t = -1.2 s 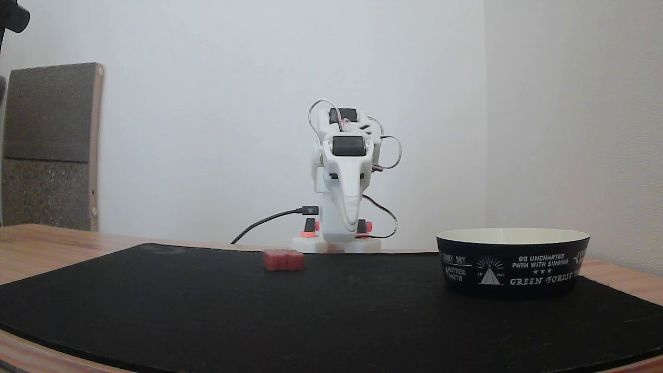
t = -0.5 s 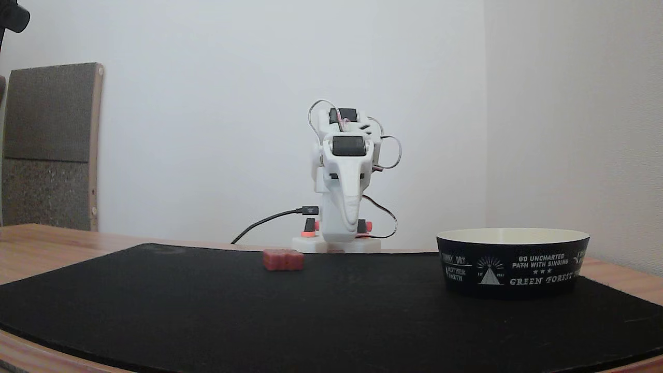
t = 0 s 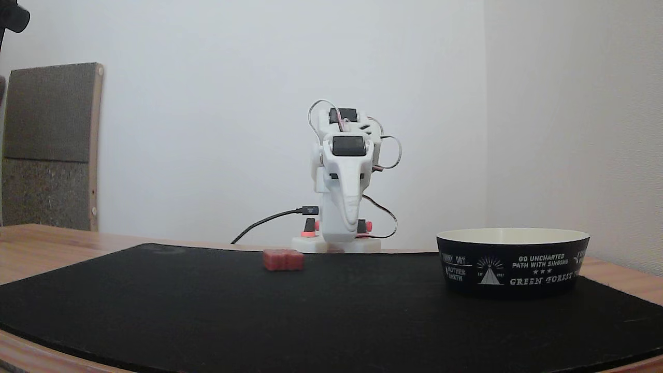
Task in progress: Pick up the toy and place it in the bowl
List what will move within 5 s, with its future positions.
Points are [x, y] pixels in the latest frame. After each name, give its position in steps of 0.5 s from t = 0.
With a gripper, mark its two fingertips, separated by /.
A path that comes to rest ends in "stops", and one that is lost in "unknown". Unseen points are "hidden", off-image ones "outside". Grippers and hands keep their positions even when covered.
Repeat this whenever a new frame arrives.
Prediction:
red toy block: [283, 260] [283, 260] [283, 260] [283, 260] [283, 260] [283, 260] [283, 260] [283, 260] [283, 260] [312, 239] [341, 219]
white robot gripper: [351, 229]/[352, 222] [338, 225]/[337, 185] [305, 220]/[312, 189] [279, 200]/[303, 194] [259, 198]/[289, 201] [249, 219]/[276, 224] [256, 240]/[273, 252] [273, 254]/[292, 265] [278, 261]/[300, 273] [304, 241]/[330, 250] [329, 221]/[360, 227]

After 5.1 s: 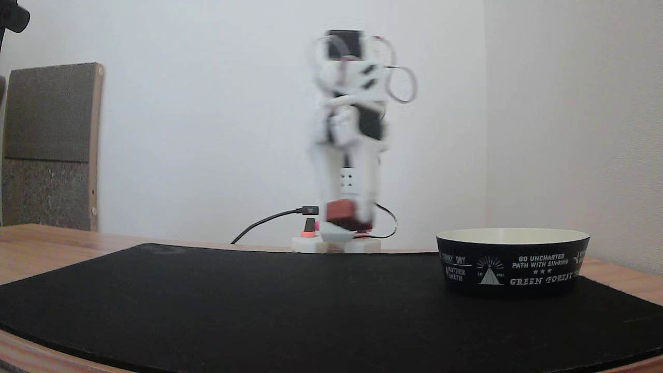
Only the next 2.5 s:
red toy block: [347, 214] [515, 200] hidden hidden hidden hidden
white robot gripper: [335, 217]/[366, 223] [503, 220]/[536, 194] [492, 217]/[544, 168] [415, 220]/[440, 187] [353, 224]/[357, 205] [353, 229]/[354, 214]

